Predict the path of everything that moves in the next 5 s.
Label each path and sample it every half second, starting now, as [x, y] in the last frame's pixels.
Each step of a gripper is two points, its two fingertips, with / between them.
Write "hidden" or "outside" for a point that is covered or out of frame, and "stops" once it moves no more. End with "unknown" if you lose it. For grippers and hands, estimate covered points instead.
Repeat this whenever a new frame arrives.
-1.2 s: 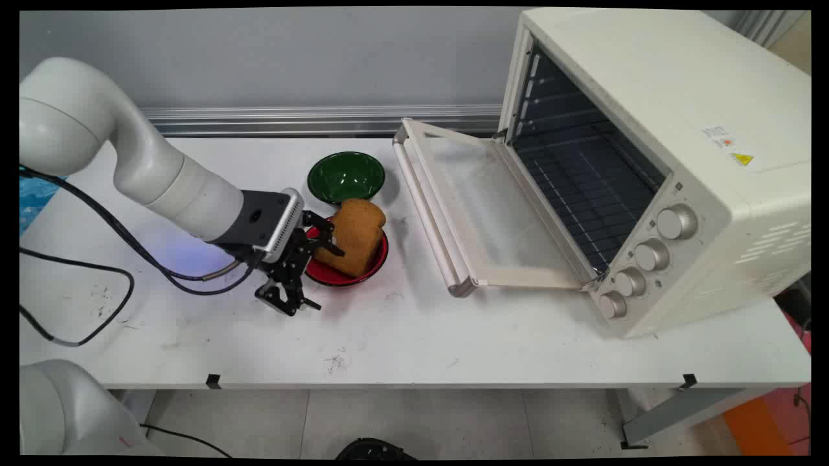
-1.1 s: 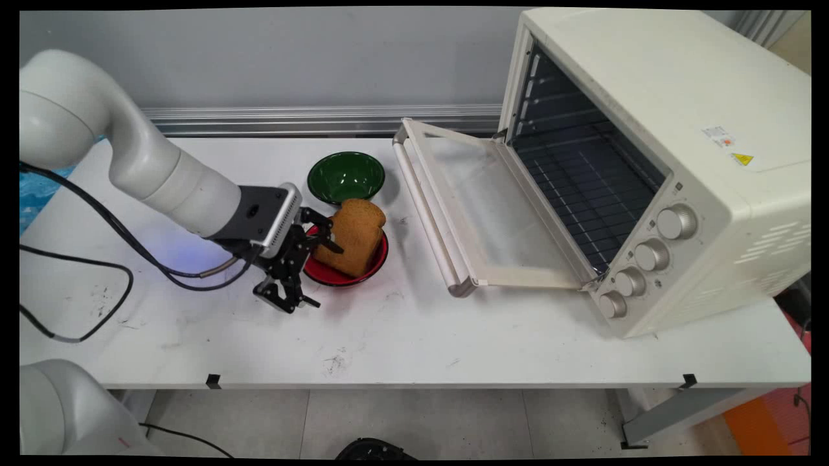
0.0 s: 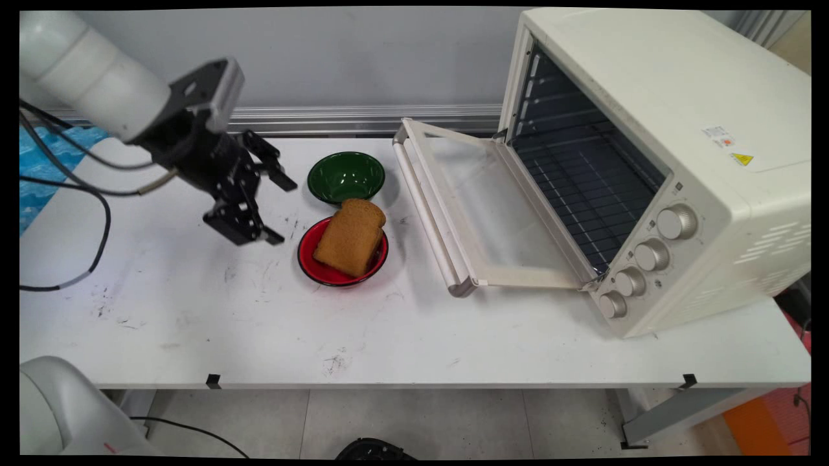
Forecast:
black two-finger gripper: [295, 186]/[282, 241] [287, 164]/[282, 213] [279, 141]/[281, 185] [289, 141]/[296, 182] [307, 152]/[318, 191] [333, 176]/[338, 197] [348, 182]/[349, 190] [361, 180]/[361, 186] [371, 180]/[371, 185] [377, 183]/[376, 189] [387, 190]/[386, 195]

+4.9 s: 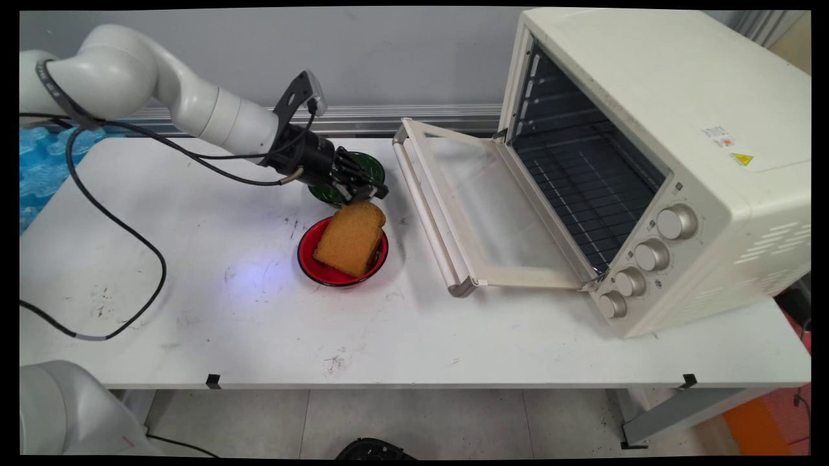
oven door with handle: [484, 206] [484, 206] [484, 206] [484, 206] [486, 204] [489, 199] [494, 193] [500, 188] [506, 181] [515, 175] [523, 170]
black two-finger gripper: [386, 189]/[385, 194] [396, 192]/[393, 199] [404, 201]/[402, 206] [412, 203]/[409, 209] [417, 200]/[416, 207] [423, 194]/[422, 200] [430, 185]/[429, 192] [440, 178]/[439, 184] [451, 166]/[449, 171] [463, 154]/[462, 159] [475, 142]/[474, 148]

